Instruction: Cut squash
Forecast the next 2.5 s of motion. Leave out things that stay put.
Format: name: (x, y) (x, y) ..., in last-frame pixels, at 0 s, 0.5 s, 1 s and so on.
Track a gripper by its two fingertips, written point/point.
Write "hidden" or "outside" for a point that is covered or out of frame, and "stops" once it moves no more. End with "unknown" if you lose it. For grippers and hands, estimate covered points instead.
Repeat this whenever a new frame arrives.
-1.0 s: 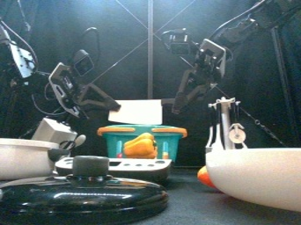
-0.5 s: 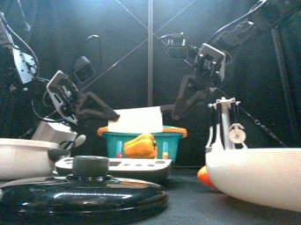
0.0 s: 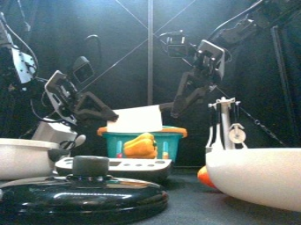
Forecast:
white toy cleaver with dark handle: (139, 118) (138, 119) (137, 124) (137, 129) (135, 135) (134, 139)
yellow bell pepper: (141, 147) (141, 147) (140, 148) (140, 148) (140, 148) (134, 147)
left gripper: (117, 118)/(116, 116) (116, 118)/(115, 116) (116, 123)/(114, 122) (115, 129)/(114, 127) (114, 134)/(113, 132) (113, 138)/(112, 136)
right gripper: (174, 117)/(176, 115) (174, 117)/(176, 115) (174, 122)/(176, 120) (174, 128)/(176, 126) (174, 135)/(176, 133) (173, 140)/(176, 138)

